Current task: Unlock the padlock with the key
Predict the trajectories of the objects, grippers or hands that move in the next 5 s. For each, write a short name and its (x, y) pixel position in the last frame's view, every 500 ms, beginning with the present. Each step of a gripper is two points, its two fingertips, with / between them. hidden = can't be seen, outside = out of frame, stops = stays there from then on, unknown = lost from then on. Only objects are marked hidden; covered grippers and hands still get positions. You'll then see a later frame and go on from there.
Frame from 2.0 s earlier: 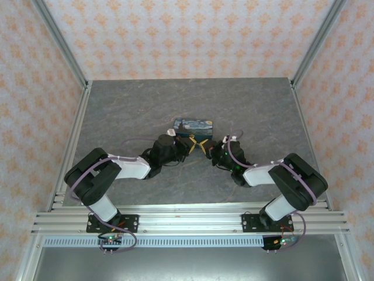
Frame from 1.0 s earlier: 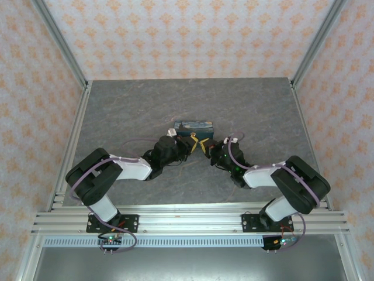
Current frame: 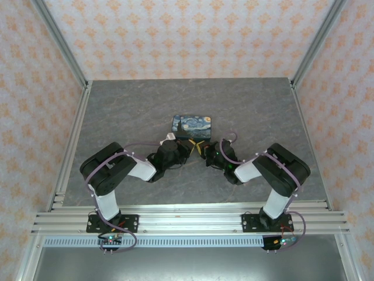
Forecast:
Starry Night tin box: (192, 129) (192, 129) (194, 131) (196, 133) (199, 133) (202, 134) stops
robot's left gripper: (194, 145)/(195, 144) (195, 145)/(195, 145) (194, 148)/(194, 148) (196, 149)/(196, 148) (198, 152)/(198, 152) (198, 152)/(199, 152) (198, 151)/(199, 150) (197, 150)/(198, 149) (198, 148)/(199, 147) (198, 148)/(199, 147) (193, 156)/(199, 149)
robot's right gripper: (198, 144)/(198, 144) (198, 142)/(198, 145) (206, 140)/(208, 152) (204, 149)/(212, 150) (204, 157)/(212, 155) (200, 160)/(207, 157) (201, 156)/(208, 154) (200, 155)/(205, 153) (200, 151)/(204, 150) (199, 152)/(205, 151) (199, 152)/(212, 153)

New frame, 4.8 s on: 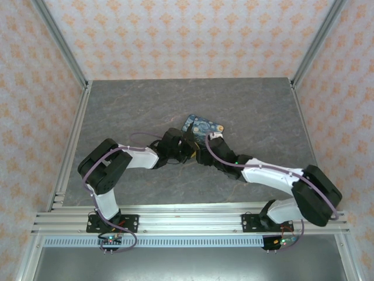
Starry Night tin box: (202, 133) (202, 133) (201, 129) (199, 124) (199, 124) (199, 124) (199, 124) (199, 125) (200, 125) (202, 127) (205, 129)
small blue padlock: hidden hidden (199, 146) (202, 142) (201, 142) (201, 142) (201, 142) (203, 142) (204, 142) (208, 144) (212, 145)
small silver key: hidden hidden (198, 152) (200, 150) (199, 150) (199, 150) (199, 150) (200, 150) (200, 149) (204, 150) (208, 151)
robot's left gripper: (198, 150)/(198, 149) (186, 157)/(196, 147) (174, 157)/(186, 146) (172, 153)/(186, 143) (171, 145)/(187, 136) (171, 145)/(187, 136) (171, 146)/(187, 137) (171, 146)/(187, 137) (172, 143)/(188, 135) (170, 134)/(188, 127) (172, 137)/(190, 132)
robot's right gripper: (199, 152)/(211, 151) (196, 152)/(207, 155) (200, 137)/(211, 142) (203, 141)/(213, 145) (204, 146)/(212, 149) (201, 144)/(207, 146) (201, 144)/(207, 146) (202, 145)/(205, 146) (205, 146)/(205, 146) (208, 149)/(208, 149) (212, 149)/(212, 149)

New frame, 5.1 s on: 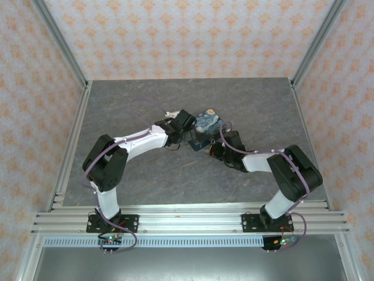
small blue padlock: (212, 145) (215, 143) (215, 142) (218, 138) (225, 142) (237, 154) stops
small silver key: (208, 151) (211, 150) (210, 148) (214, 143) (221, 146) (231, 157) stops
robot's left gripper: (172, 137)/(191, 133) (174, 138)/(192, 133) (175, 138)/(193, 133) (176, 138)/(194, 133) (176, 138)/(194, 133) (175, 136)/(194, 131) (148, 127)/(170, 121) (105, 130)/(127, 121) (99, 137)/(119, 130) (110, 133)/(130, 130) (112, 133)/(132, 130)
robot's right gripper: (212, 149)/(212, 149) (215, 146)/(215, 146) (214, 145)/(214, 145) (217, 139)/(217, 139) (225, 145)/(225, 145) (236, 153)/(241, 159) (248, 139)/(259, 154) (271, 124)/(288, 138) (264, 131)/(283, 140) (255, 127)/(274, 132) (251, 128)/(270, 132)

